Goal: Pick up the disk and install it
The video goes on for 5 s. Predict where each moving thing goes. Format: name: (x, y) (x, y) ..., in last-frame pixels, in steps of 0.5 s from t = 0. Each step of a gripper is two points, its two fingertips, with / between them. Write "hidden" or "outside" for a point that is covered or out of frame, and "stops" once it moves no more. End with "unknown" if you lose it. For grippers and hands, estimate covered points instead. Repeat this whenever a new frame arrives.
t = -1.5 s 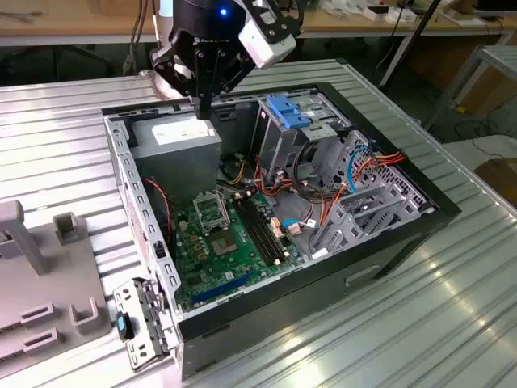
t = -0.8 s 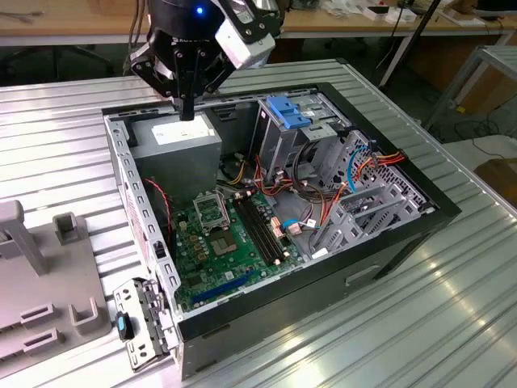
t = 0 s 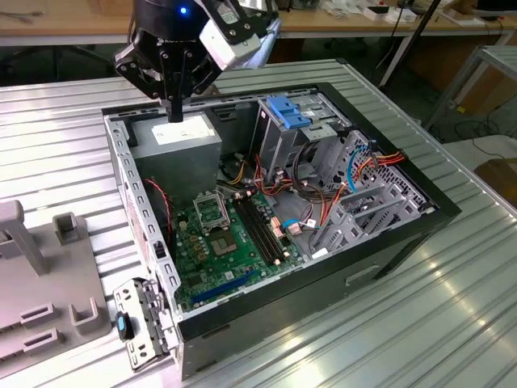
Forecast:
gripper: (179, 120)/(178, 120) (166, 122)/(165, 122) (150, 125)/(150, 125) (142, 126)/(142, 126) (135, 127)/(135, 127) (129, 128)/(129, 128) (124, 129)/(124, 129) (112, 131)/(111, 131) (98, 133)/(98, 133) (85, 135)/(84, 135) (75, 137)/(74, 137)

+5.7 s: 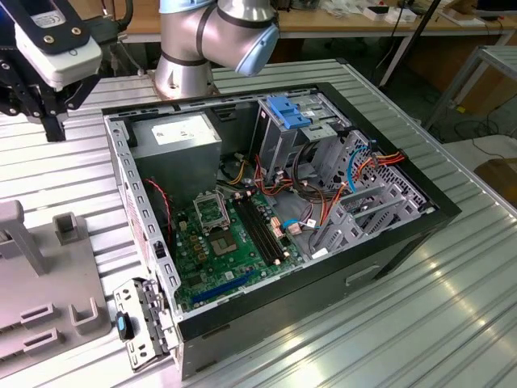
gripper: (61, 139)/(60, 139) (49, 141)/(49, 141) (40, 143)/(40, 143) (28, 145)/(27, 145) (16, 147)/(15, 147) outside outside outside outside outside outside

